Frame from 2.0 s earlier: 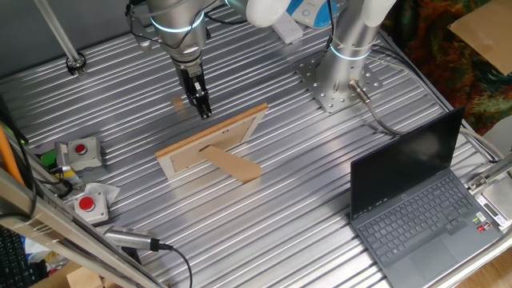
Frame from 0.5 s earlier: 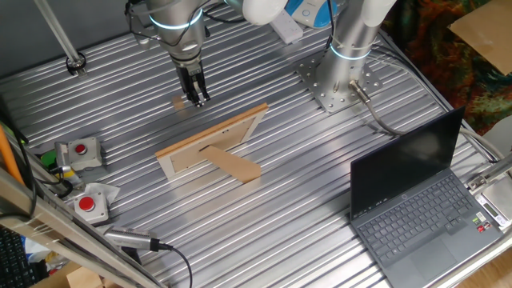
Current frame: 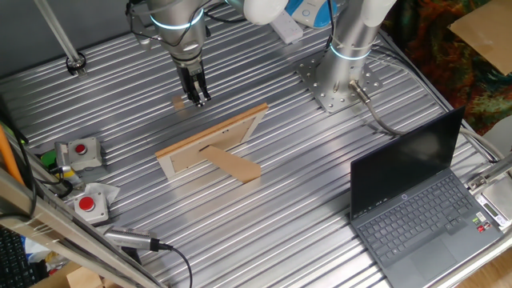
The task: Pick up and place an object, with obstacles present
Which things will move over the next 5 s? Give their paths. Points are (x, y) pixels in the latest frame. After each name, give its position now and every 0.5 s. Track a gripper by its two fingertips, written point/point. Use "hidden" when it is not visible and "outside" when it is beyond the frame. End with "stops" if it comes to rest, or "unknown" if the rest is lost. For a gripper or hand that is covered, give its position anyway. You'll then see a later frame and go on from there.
gripper: (197, 106)/(197, 106) (197, 106)/(197, 106) (198, 106)/(198, 106) (197, 99)/(197, 99) (198, 92)/(198, 92) (195, 86)/(195, 86) (190, 86)/(190, 86) (187, 84)/(187, 84) stops

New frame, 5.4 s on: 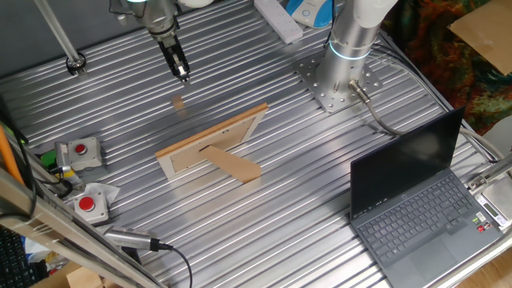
gripper: (186, 84)/(186, 84) (186, 84)/(186, 84) (186, 84)/(186, 84) (187, 84)/(187, 84) (187, 83)/(187, 83) (186, 84)/(186, 84) (184, 85)/(184, 85) (180, 89)/(180, 89) (179, 92)/(179, 92) (179, 95)/(179, 95) (178, 98)/(176, 94)

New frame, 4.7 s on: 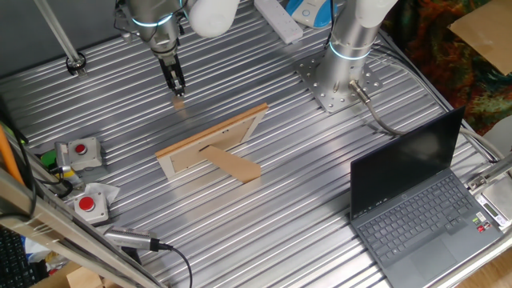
gripper: (179, 97)/(178, 94) (177, 99)/(175, 94) (178, 101)/(174, 93) (177, 104)/(173, 95) (177, 106)/(173, 97) (177, 107)/(173, 98) (176, 105)/(174, 99) (175, 106)/(173, 100) (176, 103)/(174, 97) (177, 100)/(175, 94) (181, 97)/(179, 91)

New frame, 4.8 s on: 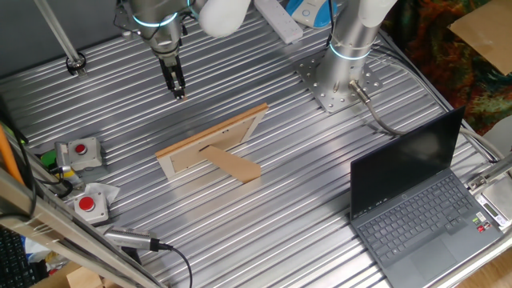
small wooden block: (182, 95) (183, 94) (177, 94) (172, 94) (169, 89) (168, 88) (167, 88) (168, 88) (169, 88) (169, 88) (173, 86)
gripper: (179, 98)/(177, 92) (180, 96)/(178, 90) (173, 96)/(171, 90) (168, 96)/(166, 89) (166, 91)/(164, 84) stops

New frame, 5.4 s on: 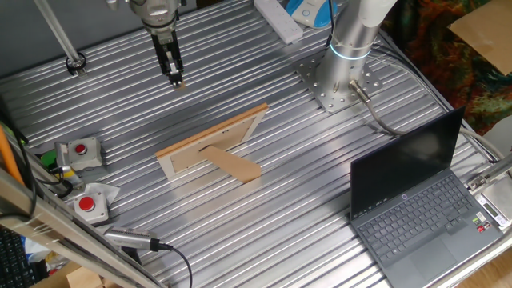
small wooden block: (179, 83) (187, 81) (196, 80) (205, 79) (216, 80) (223, 81) (230, 82) (230, 89) (231, 97) (232, 103) (234, 106)
gripper: (175, 84)/(173, 77) (184, 80)/(181, 72) (193, 81)/(190, 73) (204, 79)/(201, 71) (213, 79)/(210, 70) (219, 77)/(216, 69) (226, 81)/(223, 72) (225, 88)/(222, 79) (227, 96)/(225, 86) (229, 101)/(227, 91) (230, 106)/(227, 96)

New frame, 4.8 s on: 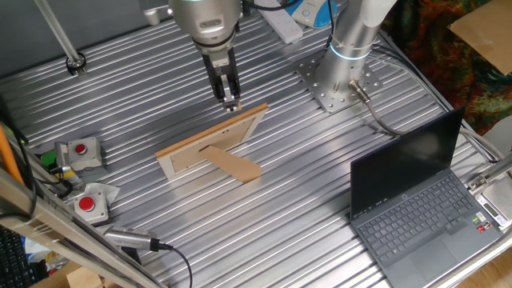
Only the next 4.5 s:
gripper: (229, 104)/(227, 94) (231, 105)/(228, 95) (231, 105)/(227, 95) (231, 105)/(227, 96) (231, 105)/(226, 96) (232, 105)/(226, 96) (231, 105)/(226, 97) (231, 105)/(226, 96) (236, 110)/(230, 101) (244, 120)/(239, 110)

